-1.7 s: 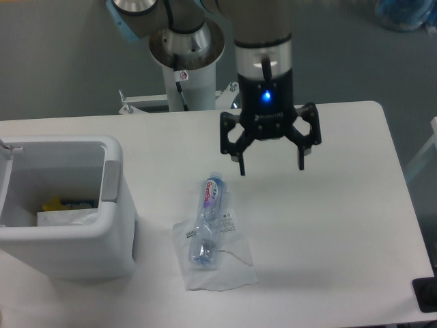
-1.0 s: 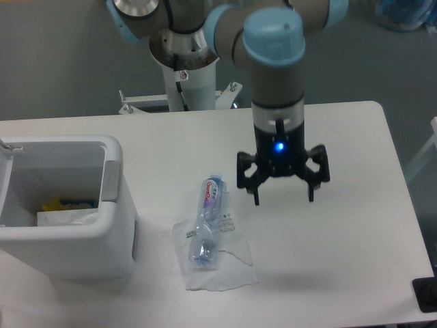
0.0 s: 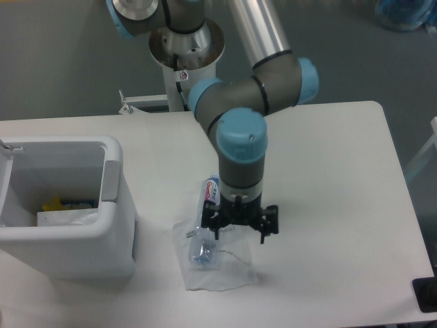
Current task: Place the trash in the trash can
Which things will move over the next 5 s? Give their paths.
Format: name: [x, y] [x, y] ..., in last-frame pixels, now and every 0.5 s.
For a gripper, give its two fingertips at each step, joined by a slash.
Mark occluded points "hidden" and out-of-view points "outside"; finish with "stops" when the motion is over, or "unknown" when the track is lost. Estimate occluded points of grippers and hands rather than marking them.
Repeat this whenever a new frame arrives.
clear plastic bottle: [208, 221] [208, 221] [208, 221] [208, 221] [208, 221] [208, 222] [220, 221] [235, 214] [203, 194] [119, 173] [58, 176]
gripper: [261, 239]/[219, 236] [235, 252]/[196, 245] [221, 257]/[184, 249] [220, 258]/[184, 250] [220, 258]/[185, 250] [214, 258]/[190, 253] [224, 258]/[198, 253] [259, 256]/[224, 252] [230, 237]/[185, 229] [128, 180]/[80, 164] [33, 198]/outside

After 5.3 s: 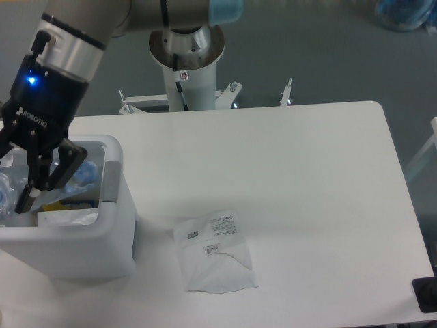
clear plastic bottle: [41, 186] [50, 200] [57, 214] [48, 221] [40, 227] stops
gripper: [20, 210]/outside [24, 214]/outside [57, 211]/[3, 183] [227, 212]/[174, 211] [271, 220]/[229, 225] [275, 230]/[238, 237] [271, 241]/[235, 249] [269, 240]/[234, 248] [268, 246]/[234, 254] [257, 250]/[222, 256] [250, 250]/[218, 256]

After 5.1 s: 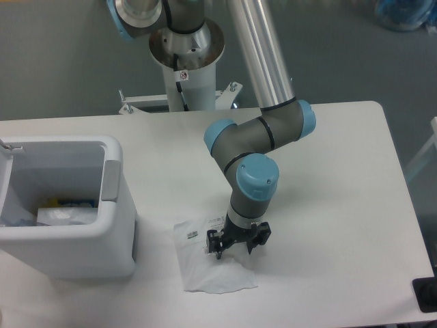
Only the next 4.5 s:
white plastic bag: [214, 254] [202, 252] [193, 249] [215, 246] [226, 224] [204, 188] [113, 166] [64, 165] [65, 180] [55, 182]
gripper: [248, 251]/[219, 256] [240, 252]/[224, 255] [228, 249]/[224, 250] [228, 242]/[228, 242] [242, 212]/[242, 212] [217, 141]/[217, 141] [100, 110]/[100, 110] [52, 126]/[52, 126] [56, 148]/[56, 148] [29, 163]/[29, 163]

